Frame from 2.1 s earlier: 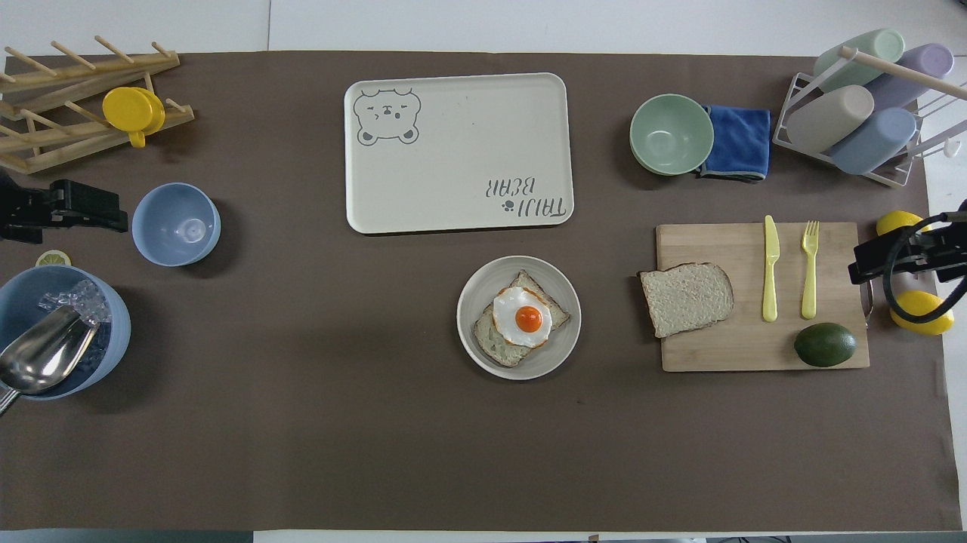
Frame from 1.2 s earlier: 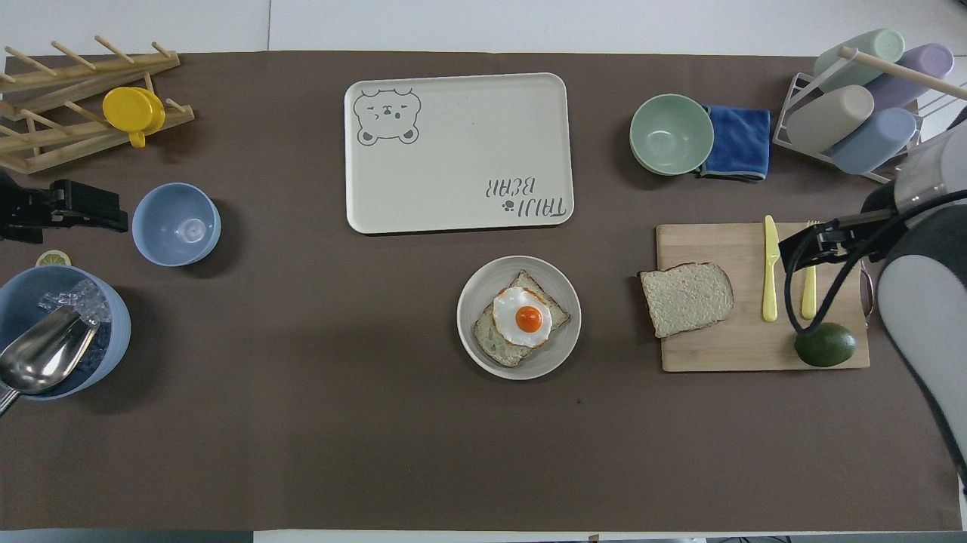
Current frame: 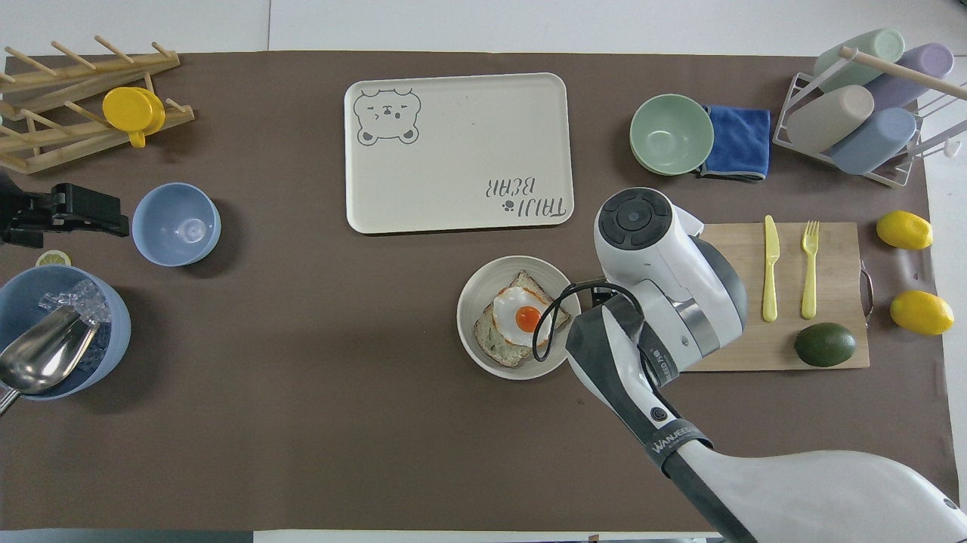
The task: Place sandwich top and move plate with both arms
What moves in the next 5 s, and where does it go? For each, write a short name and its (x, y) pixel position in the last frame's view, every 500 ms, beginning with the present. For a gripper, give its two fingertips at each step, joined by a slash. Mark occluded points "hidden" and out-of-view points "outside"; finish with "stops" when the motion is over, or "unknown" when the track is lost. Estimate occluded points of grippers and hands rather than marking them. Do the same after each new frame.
robot's left gripper: (118, 224)/(37, 236) (119, 225)/(38, 236) (119, 225)/(38, 236) (119, 225)/(38, 236) (119, 225)/(38, 236) (116, 225)/(35, 237) (100, 227)/(20, 242) (104, 232)/(23, 247) (105, 237)/(25, 251) (106, 237)/(26, 251) (157, 237)/(87, 252)
robot's right gripper: (670, 294)/(614, 302) (678, 304)/(623, 311) (685, 304)/(634, 312) (687, 303)/(645, 310) (667, 306)/(657, 308) (606, 309)/(597, 310) (554, 312)/(545, 312) (530, 313)/(522, 312) (525, 314)/(503, 311) (537, 305)/(483, 296) (685, 249)/(619, 242)

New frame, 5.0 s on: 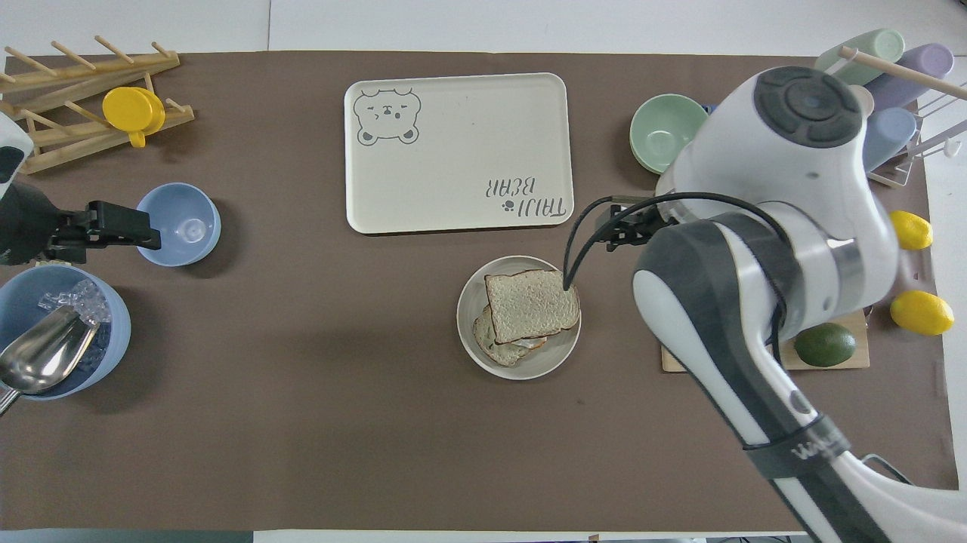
plain bread slice: (532, 305) (532, 305) (532, 305) (532, 305) (532, 305) (532, 305) (532, 304) (530, 300) (524, 277) (487, 201) (459, 135)
round white plate: (518, 317) (518, 317) (518, 317) (518, 317) (518, 317) (518, 317) (518, 316) (518, 312) (512, 292) (482, 221) (456, 154)
bread slice with fried egg: (520, 318) (520, 318) (520, 318) (520, 318) (520, 318) (520, 318) (520, 318) (518, 314) (511, 294) (481, 224) (456, 159)
robot's left gripper: (151, 237)/(79, 252) (310, 242)/(251, 253) (433, 258)/(380, 265) (455, 282)/(406, 289) (468, 302)/(425, 307) (465, 309)/(436, 312) (463, 312)/(450, 314) (462, 316)/(461, 316) (459, 303)/(458, 303) (411, 227)/(410, 227) (396, 170)/(395, 171)
robot's right gripper: (675, 250)/(609, 243) (822, 265)/(751, 262) (864, 267)/(788, 271) (882, 263)/(804, 268) (905, 258)/(824, 262) (917, 258)/(835, 261) (955, 263)/(872, 259) stops

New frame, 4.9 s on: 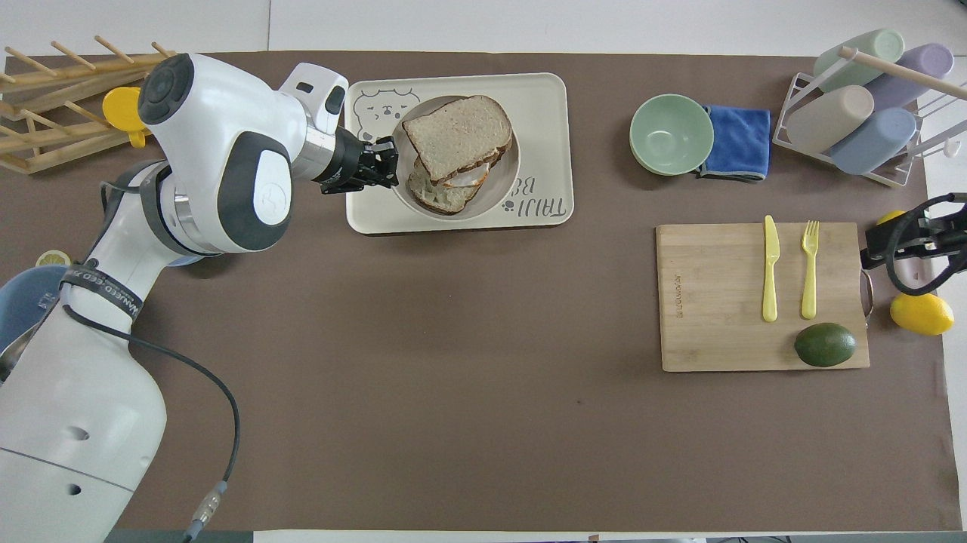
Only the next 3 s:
robot's left gripper: (393, 175)/(392, 176) (401, 158)/(399, 159) (414, 174)/(413, 174) (411, 169)/(394, 178) (319, 123)/(273, 153) (217, 137)/(158, 165) (94, 191)/(20, 215)

